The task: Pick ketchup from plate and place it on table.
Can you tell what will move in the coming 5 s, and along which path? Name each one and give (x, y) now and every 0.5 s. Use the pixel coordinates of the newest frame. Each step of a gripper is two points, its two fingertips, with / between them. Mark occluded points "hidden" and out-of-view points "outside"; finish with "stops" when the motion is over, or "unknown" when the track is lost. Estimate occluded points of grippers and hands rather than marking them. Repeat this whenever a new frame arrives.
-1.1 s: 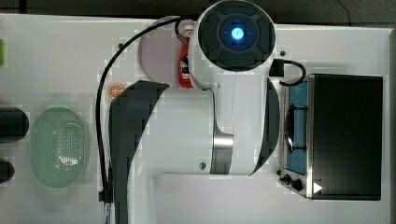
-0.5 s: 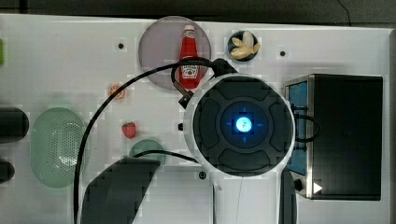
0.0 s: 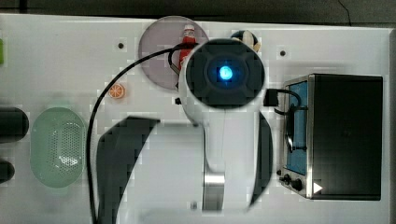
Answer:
red ketchup bottle: (189, 59) hidden hidden hidden hidden hidden hidden hidden hidden (218, 94) (219, 105)
gripper: (222, 125)/(193, 98) (216, 103)/(188, 83) (209, 96)/(181, 85) (210, 78)/(182, 73) (208, 67)/(181, 63) (202, 65)/(178, 63) (197, 64)/(178, 63) (196, 62)/(179, 61) (208, 65)/(187, 62) (233, 85)/(207, 78) (225, 119)/(205, 113)

